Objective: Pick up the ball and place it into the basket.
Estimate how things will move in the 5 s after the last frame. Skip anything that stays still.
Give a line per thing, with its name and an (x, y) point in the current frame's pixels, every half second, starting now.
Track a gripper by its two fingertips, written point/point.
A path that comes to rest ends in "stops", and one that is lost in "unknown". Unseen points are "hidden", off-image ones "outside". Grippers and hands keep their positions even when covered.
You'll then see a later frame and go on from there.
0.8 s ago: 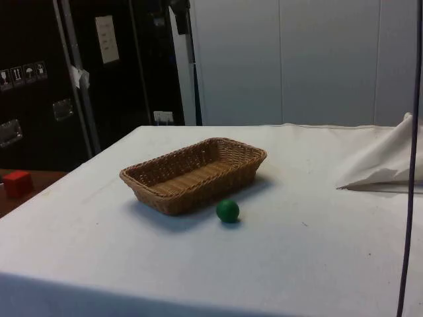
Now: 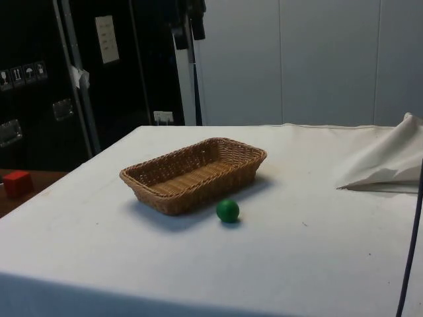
black robot gripper: (182, 48)/(199, 38) (187, 67)/(205, 53) (202, 94)/(218, 77) (218, 122)/(233, 102) (220, 144)/(236, 124) (215, 166)/(233, 147) (217, 192)/(234, 170) (222, 209)/(237, 186) (225, 212)/(239, 188) (223, 216)/(236, 194) (227, 217)/(234, 205)

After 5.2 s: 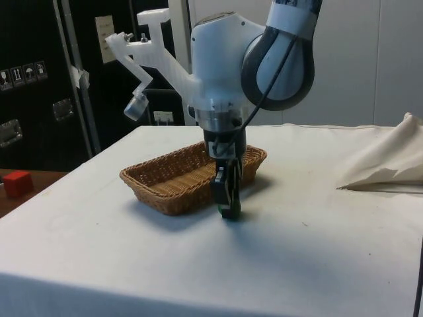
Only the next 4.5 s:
green ball: (229, 208) (223, 189) (223, 172) (215, 166) (208, 161) (202, 160) (202, 174) (223, 170) (237, 167) (237, 167)
black robot gripper: (228, 217)/(233, 207) (222, 199)/(227, 188) (221, 180)/(226, 170) (213, 174)/(219, 165) (205, 169)/(213, 160) (199, 167)/(208, 158) (198, 178)/(208, 165) (197, 169)/(210, 153) (199, 154)/(213, 138) (204, 137)/(217, 122)

